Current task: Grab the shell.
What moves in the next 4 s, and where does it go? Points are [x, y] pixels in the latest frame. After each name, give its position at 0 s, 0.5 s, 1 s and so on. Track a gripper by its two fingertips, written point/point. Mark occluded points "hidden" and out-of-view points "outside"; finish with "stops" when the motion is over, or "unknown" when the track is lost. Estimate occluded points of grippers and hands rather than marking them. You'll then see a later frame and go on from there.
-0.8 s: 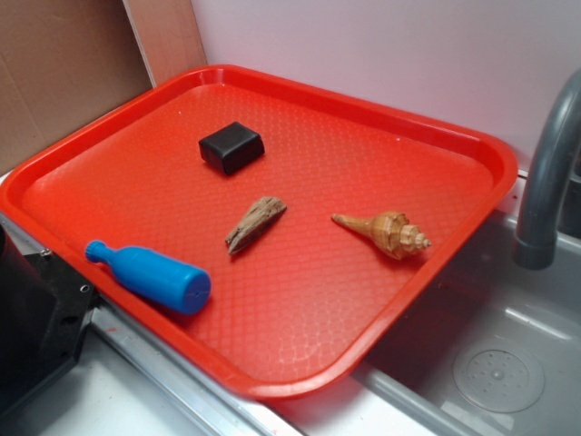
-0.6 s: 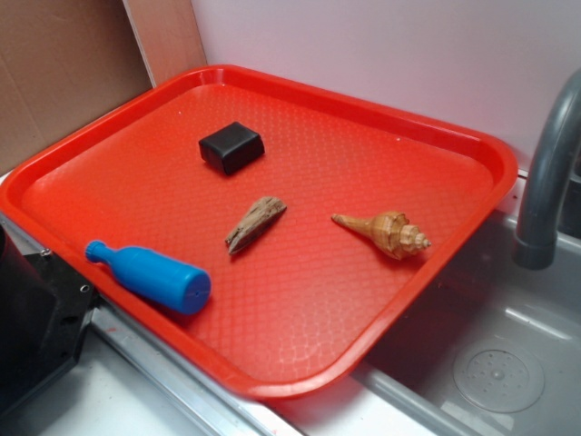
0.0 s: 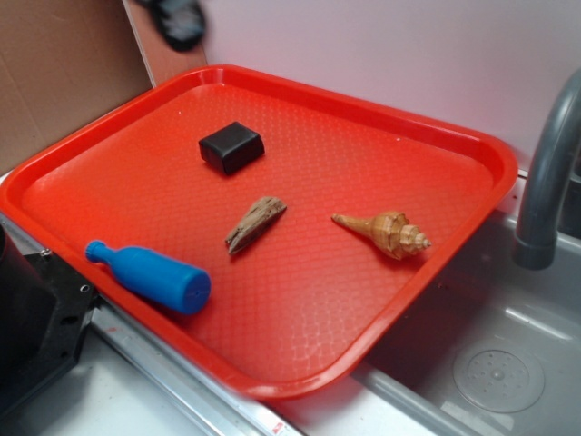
tan spiral seashell: [387, 233] [387, 233] [387, 233] [387, 234] [387, 238] [382, 233] [325, 207] [226, 148] [98, 68]
robot's right gripper: [172, 20]/[200, 53] [324, 109]/[314, 163] [364, 176]/[340, 230] [367, 179]/[343, 233] [399, 223]/[368, 278] [429, 235]/[400, 286] [405, 232]/[385, 274] [252, 126]/[248, 156] [128, 66]/[154, 82]

